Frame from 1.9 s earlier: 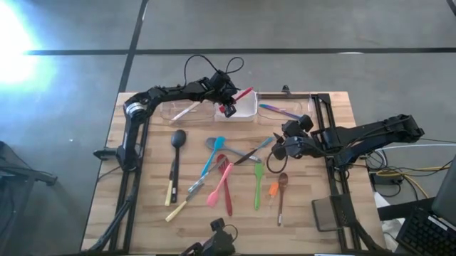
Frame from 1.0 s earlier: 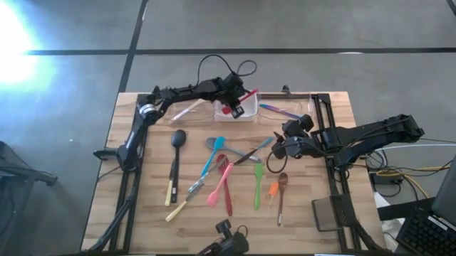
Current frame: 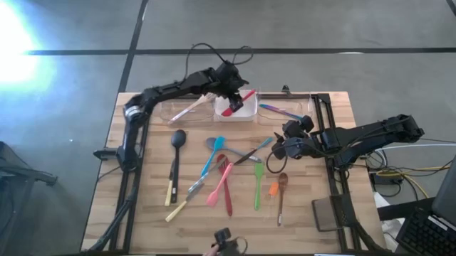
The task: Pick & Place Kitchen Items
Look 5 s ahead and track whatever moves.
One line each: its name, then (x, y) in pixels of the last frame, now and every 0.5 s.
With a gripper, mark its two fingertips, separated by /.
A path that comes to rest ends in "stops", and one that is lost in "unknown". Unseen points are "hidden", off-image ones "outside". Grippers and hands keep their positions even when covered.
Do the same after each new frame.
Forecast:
blue-handled knife: (254, 151) (254, 151) (254, 151) (254, 151) (254, 151) (254, 151) (254, 151) (255, 148) (264, 131) (281, 105) (285, 102)
robot's left gripper: (238, 93)/(241, 99) (230, 107)/(232, 115) (216, 131)/(217, 138) (205, 131)/(206, 137) stops
robot's right gripper: (275, 133)/(282, 126) (273, 138)/(279, 130) (269, 149)/(271, 139) (267, 149)/(267, 140) (259, 152)/(257, 143) (259, 155)/(256, 147) (256, 154)/(255, 149) (257, 151)/(257, 150) (264, 137)/(264, 136) (283, 105)/(284, 104) (286, 105)/(286, 105)

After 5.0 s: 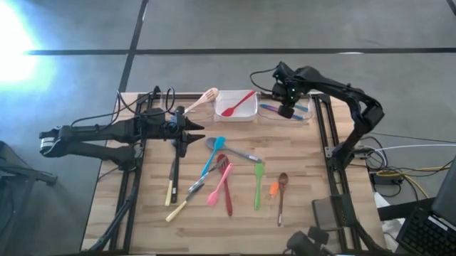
blue-handled knife: (285, 102) (284, 105) (282, 108) (281, 112) (280, 115) stops
cream-handled knife: (170, 183) (170, 183) (170, 183) (170, 183) (170, 183) (170, 183) (170, 183) (170, 183) (170, 183) (170, 183) (159, 180)
robot's left gripper: (204, 129)/(205, 136) (204, 129)/(205, 136) (204, 129)/(205, 136) (204, 129)/(205, 136) (204, 129)/(205, 136) (204, 130)/(205, 136) (192, 135)/(195, 138) (180, 142)/(186, 145) (173, 151)/(182, 153) (176, 148)/(185, 150) (181, 146)/(184, 147)
robot's right gripper: (286, 105)/(286, 105) (285, 107)/(285, 106) (283, 111)/(283, 110) (282, 113)/(282, 112) (282, 111)/(284, 108) (283, 102)/(285, 99) (287, 111)/(290, 107) (287, 117)/(289, 114) stops

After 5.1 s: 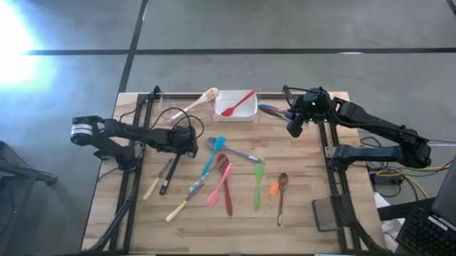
black serving spoon: (176, 159) (187, 158) (193, 128) (198, 100) (199, 88) (200, 93) (199, 97) (199, 100) stops
robot's left gripper: (182, 145)/(185, 146) (194, 145)/(197, 146) (203, 123)/(204, 125) (204, 90)/(205, 93) (206, 80)/(208, 83) (209, 86)/(210, 89) (206, 92)/(207, 94) (204, 89)/(209, 96) (198, 83)/(204, 91) (195, 109)/(199, 118) (200, 135)/(205, 140)

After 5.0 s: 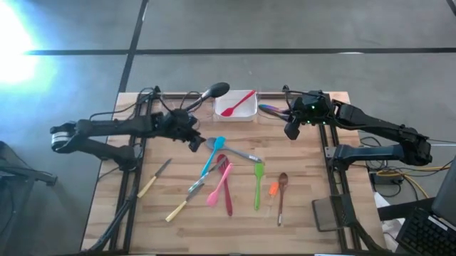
blue silicone spatula: (212, 156) (212, 156) (212, 156) (212, 156) (213, 156) (214, 155) (215, 144) (214, 137) (223, 135) (233, 141) (235, 152)
robot's left gripper: (200, 135)/(205, 140) (203, 148)/(208, 152) (209, 150)/(214, 154) (212, 152)/(217, 156) (215, 154)/(219, 157) (217, 155)/(218, 155) (219, 145)/(220, 146) (220, 138)/(220, 139) (227, 135)/(226, 135) (237, 142)/(237, 142) (239, 156)/(239, 156)
robot's right gripper: (280, 117)/(282, 114) (280, 117)/(282, 114) (280, 117)/(282, 114) (280, 118)/(282, 114) (280, 118)/(282, 114) (280, 118)/(282, 114) (280, 118)/(282, 114) (277, 120)/(279, 117) (265, 127)/(265, 125) (253, 135)/(252, 134) (240, 132)/(239, 131)

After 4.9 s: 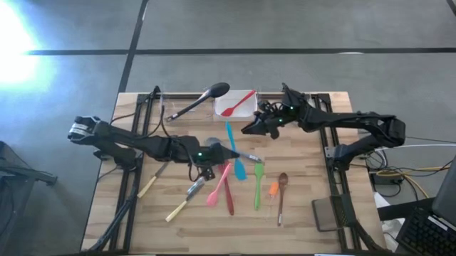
blue silicone spatula: (235, 152) (235, 154) (236, 154) (236, 154) (238, 154) (240, 154) (241, 151) (243, 143) (240, 120) (238, 96) (240, 91)
robot's left gripper: (239, 156)/(239, 156) (239, 156)/(239, 156) (239, 157)/(239, 157) (240, 156)/(240, 156) (242, 158)/(242, 158) (245, 156)/(245, 157) (245, 157)/(244, 157) (244, 146)/(242, 149) (233, 127)/(233, 131) (221, 122)/(223, 125) (214, 117)/(217, 120)
robot's right gripper: (243, 132)/(242, 131) (233, 136)/(231, 134) (237, 134)/(235, 133) (235, 134)/(234, 132) (233, 137)/(232, 134) (233, 138)/(232, 137) (231, 135)/(231, 135) (233, 127)/(233, 126) (240, 111)/(240, 110) (239, 81)/(239, 81) (248, 80)/(248, 80)

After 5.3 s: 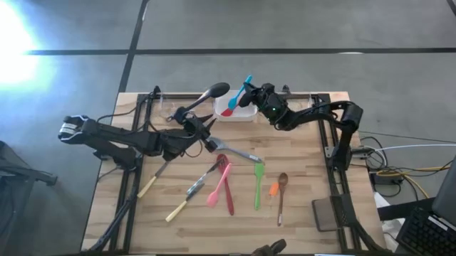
blue silicone spatula: (240, 93) (236, 97) (237, 101) stops
robot's left gripper: (213, 114)/(216, 118) (208, 110)/(211, 113) (207, 109)/(210, 113) (207, 109)/(210, 113) (207, 109)/(210, 113) (201, 117)/(203, 121) (195, 145)/(197, 150) (197, 152)/(201, 161) (196, 163)/(201, 170) (200, 167)/(205, 175) (202, 170)/(208, 177)
robot's right gripper: (245, 83)/(245, 83) (241, 88)/(241, 88) (241, 92)/(242, 92) (243, 88)/(247, 88) (255, 83)/(261, 82) (274, 95)/(278, 91) (281, 100)/(285, 96) (279, 101)/(283, 98) stops

